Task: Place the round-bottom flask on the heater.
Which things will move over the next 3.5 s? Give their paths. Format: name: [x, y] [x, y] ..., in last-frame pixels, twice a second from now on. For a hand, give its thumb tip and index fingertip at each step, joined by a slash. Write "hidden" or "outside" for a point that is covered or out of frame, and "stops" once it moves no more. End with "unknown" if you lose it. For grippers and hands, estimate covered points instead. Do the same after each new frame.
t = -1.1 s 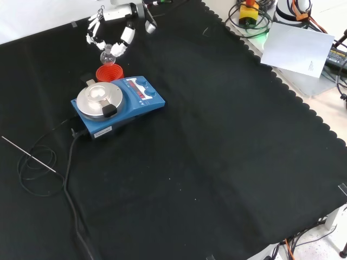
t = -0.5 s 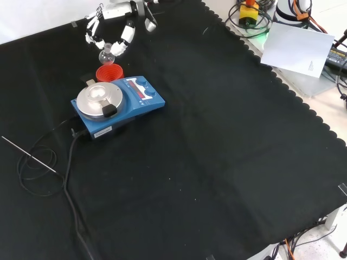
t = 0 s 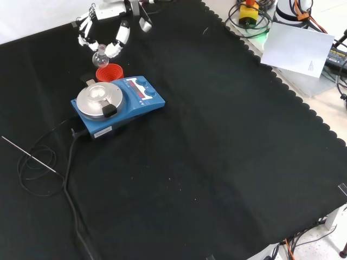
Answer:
round-bottom glass flask: [101, 57] [97, 67] [94, 75] [95, 80] [95, 84] [96, 86] stops
white robot hand: [107, 54]/[97, 49] [103, 63]/[92, 58] [100, 71]/[89, 67] [101, 76]/[90, 73] [100, 79]/[89, 76] [99, 80]/[88, 77] [99, 81]/[87, 78] [99, 82]/[85, 79]

